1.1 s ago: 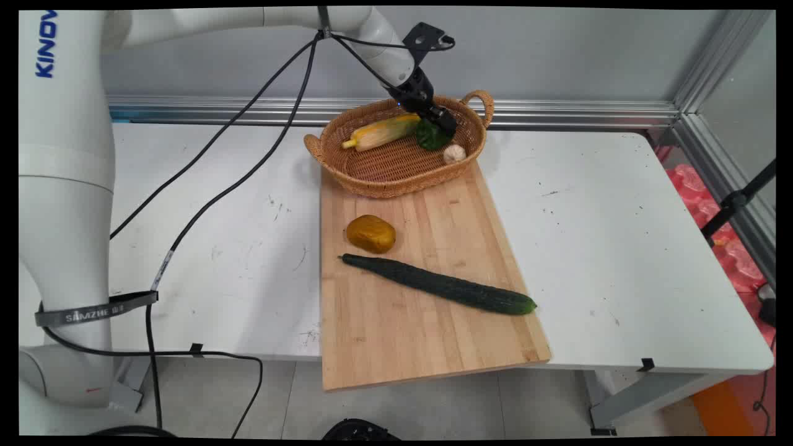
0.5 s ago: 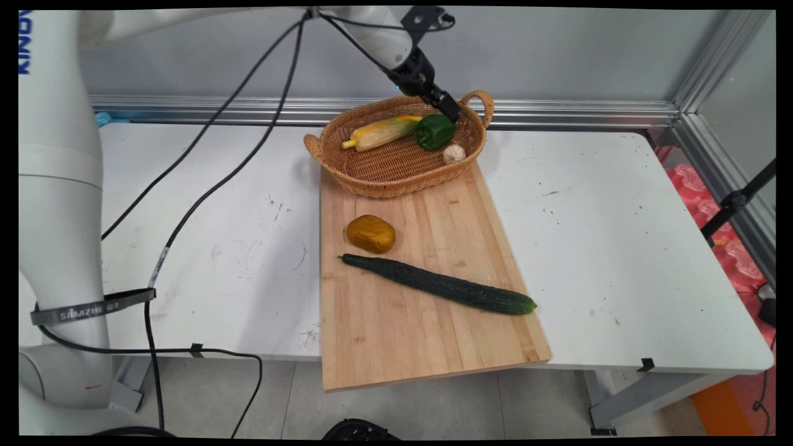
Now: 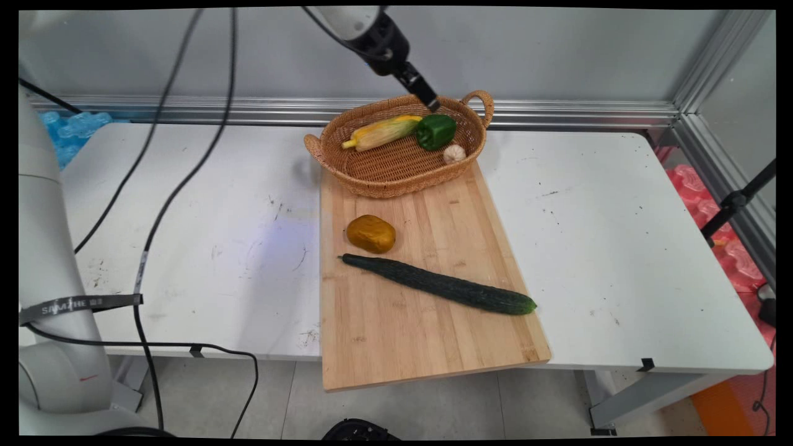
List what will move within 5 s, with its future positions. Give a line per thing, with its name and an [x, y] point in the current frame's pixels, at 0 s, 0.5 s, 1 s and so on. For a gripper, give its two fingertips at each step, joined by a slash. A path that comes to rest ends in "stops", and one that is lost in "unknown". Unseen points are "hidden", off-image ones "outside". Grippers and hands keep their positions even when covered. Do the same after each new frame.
yellow-brown potato: [370, 233] [370, 233] [370, 233] [370, 233] [370, 233] [370, 233] [372, 229] [374, 224] [377, 218] [381, 172] [379, 134]
black two-finger gripper: [436, 109]/[430, 93] [382, 133]/[375, 103] [327, 164]/[338, 128] [308, 192]/[329, 151] [324, 213]/[347, 173] [348, 234]/[370, 195] [361, 239]/[381, 203] [368, 236]/[385, 203] [375, 234]/[389, 204] [384, 186]/[389, 154] [387, 145]/[384, 118]

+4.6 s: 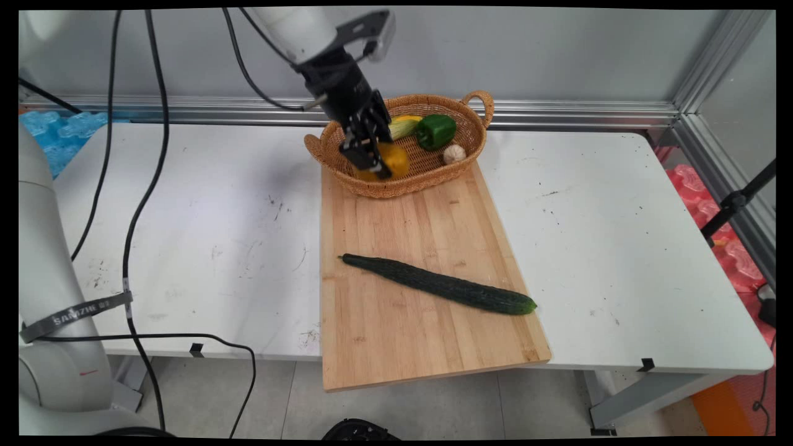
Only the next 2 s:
yellow-brown potato: [382, 162] [378, 127] [376, 126] [376, 142] [375, 157]
black two-finger gripper: [385, 176]/[389, 144] [387, 138]/[383, 112] [389, 134]/[381, 112] [390, 148]/[383, 127] [392, 161]/[384, 142]

